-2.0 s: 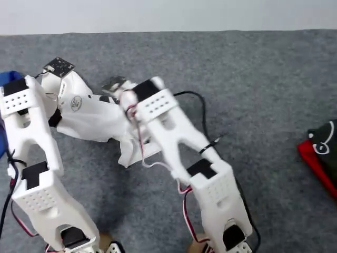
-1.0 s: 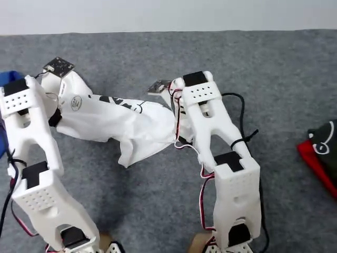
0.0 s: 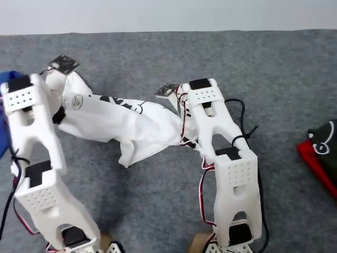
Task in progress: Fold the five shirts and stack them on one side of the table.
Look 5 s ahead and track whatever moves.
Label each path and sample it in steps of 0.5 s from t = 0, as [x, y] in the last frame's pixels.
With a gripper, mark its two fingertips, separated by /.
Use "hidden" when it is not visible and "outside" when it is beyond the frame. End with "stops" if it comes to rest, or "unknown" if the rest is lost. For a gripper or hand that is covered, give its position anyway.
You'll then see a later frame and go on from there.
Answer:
white T-shirt with black print: [122, 121] [148, 111] [169, 98] [173, 82] [172, 106] [172, 146] [175, 159] [176, 152] [179, 143] [182, 135] [183, 135]
left gripper: [65, 111]/[68, 108] [69, 75]/[73, 74] [66, 38]/[72, 40] [41, 9]/[49, 13] [12, 45]/[19, 48] [13, 92]/[23, 97] [59, 112]/[68, 116] [83, 97]/[90, 99] [101, 78]/[107, 79] [117, 68]/[123, 69] [120, 74]/[125, 75]
right gripper: [190, 144]/[194, 140] [227, 103]/[232, 100] [268, 65]/[275, 63] [317, 44]/[324, 43] [325, 69]/[333, 68] [326, 118]/[335, 116] [297, 131]/[306, 129] [279, 118]/[285, 117] [270, 100]/[275, 99] [267, 84]/[272, 82] [265, 84]/[270, 83]

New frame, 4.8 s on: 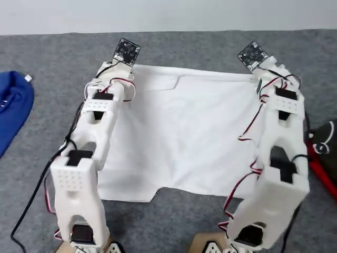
white T-shirt with black print: [183, 133] [183, 137] [183, 141] [183, 142] [183, 143] [181, 147] [180, 152] [178, 157] stops
left gripper: [121, 68]/[126, 70] [118, 82]/[123, 84] [116, 96]/[121, 98] [116, 99]/[120, 101] [114, 97]/[118, 99] [113, 110]/[117, 113] [113, 133]/[117, 136] [114, 156]/[117, 159] [113, 144]/[115, 151] [113, 134]/[114, 144] [113, 125]/[114, 138]
right gripper: [266, 80]/[272, 79] [263, 91]/[268, 89] [259, 102]/[264, 99] [260, 105]/[264, 102] [262, 108]/[267, 105] [260, 125]/[264, 122] [254, 150]/[258, 147] [249, 175]/[252, 172] [246, 172]/[251, 166] [248, 172]/[253, 164] [251, 174]/[258, 164]

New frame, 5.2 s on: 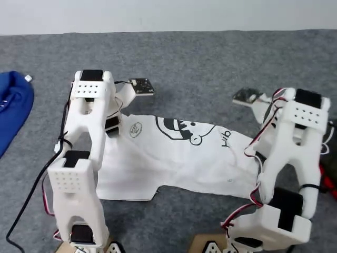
left gripper: [113, 125]/[114, 138] [103, 115]/[106, 126] [102, 117]/[105, 128] [101, 119]/[104, 130] [101, 119]/[104, 130] [101, 119]/[104, 130] [100, 120]/[103, 131] [93, 141]/[95, 153] [103, 173]/[104, 187] [117, 171]/[117, 183] [117, 171]/[117, 181]
right gripper: [258, 163]/[264, 153] [244, 181]/[250, 171] [245, 173]/[250, 166] [246, 166]/[250, 161] [253, 163]/[257, 159] [252, 172]/[256, 167] [245, 186]/[250, 180] [245, 183]/[251, 176] [243, 185]/[249, 178] [241, 183]/[246, 178] [236, 182]/[240, 179]

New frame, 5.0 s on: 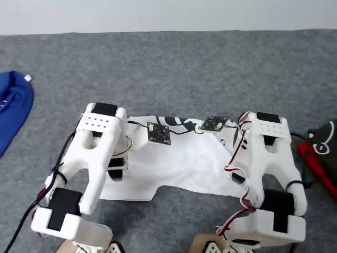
white T-shirt with black print: [178, 155] [178, 155] [178, 155] [178, 155] [178, 155] [178, 155] [177, 154] [177, 152] [176, 151] [176, 150] [177, 140]
left gripper: [117, 171]/[117, 181] [120, 173]/[121, 182] [122, 150]/[124, 158] [125, 126]/[127, 134] [124, 129]/[126, 137] [123, 131]/[126, 140] [122, 124]/[125, 130] [121, 114]/[124, 118] [119, 107]/[122, 109] [115, 105]/[118, 107] [108, 70]/[113, 73]
right gripper: [236, 182]/[240, 179] [236, 182]/[240, 179] [236, 182]/[240, 179] [236, 182]/[240, 179] [236, 183]/[240, 179] [236, 183]/[240, 179] [238, 178]/[242, 175] [240, 172]/[244, 169] [243, 166]/[247, 162] [247, 150]/[251, 147] [253, 114]/[257, 112]

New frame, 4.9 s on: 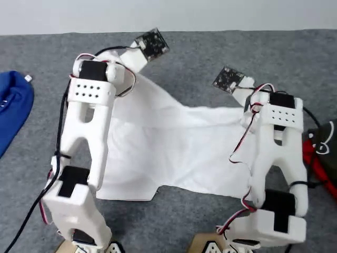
white T-shirt with black print: [176, 141] [179, 133] [179, 139] [177, 147] [177, 150] [178, 153] [178, 154] [178, 155] stops
left gripper: [107, 74]/[112, 76] [112, 56]/[117, 59] [111, 82]/[116, 84] [110, 116]/[113, 119] [105, 144]/[107, 147] [98, 170]/[101, 173] [97, 172]/[99, 176] [98, 179]/[100, 184] [99, 187]/[101, 195] [98, 176]/[100, 186] [94, 165]/[99, 176]
right gripper: [252, 120]/[256, 118] [258, 92]/[263, 90] [254, 112]/[259, 110] [249, 151]/[252, 148] [245, 168]/[249, 165] [241, 179]/[246, 176] [244, 180]/[248, 177] [243, 181]/[247, 176] [240, 181]/[245, 175] [242, 171]/[248, 163] [244, 157]/[252, 148]

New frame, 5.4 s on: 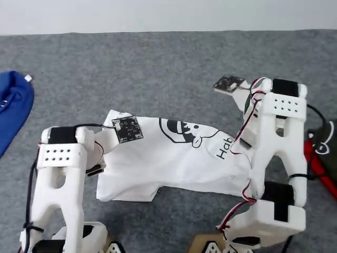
white T-shirt with black print: [178, 157] [178, 157] [178, 157] [178, 157] [179, 156] [186, 154] [190, 152] [190, 152] [190, 152] [191, 154] [192, 155]
left gripper: [93, 163]/[98, 174] [88, 159]/[96, 169] [90, 160]/[98, 170] [90, 160]/[98, 170] [90, 160]/[98, 170] [90, 160]/[98, 170] [88, 159]/[97, 168] [81, 154]/[92, 161] [81, 162]/[92, 167] [76, 164]/[88, 169] [72, 166]/[84, 170]
right gripper: [245, 148]/[254, 139] [242, 149]/[258, 143] [239, 154]/[264, 152] [240, 150]/[256, 148] [243, 147]/[251, 146] [254, 143]/[261, 143] [256, 133]/[265, 134] [250, 126]/[266, 127] [244, 159]/[262, 159] [249, 160]/[263, 160] [254, 161]/[264, 161]

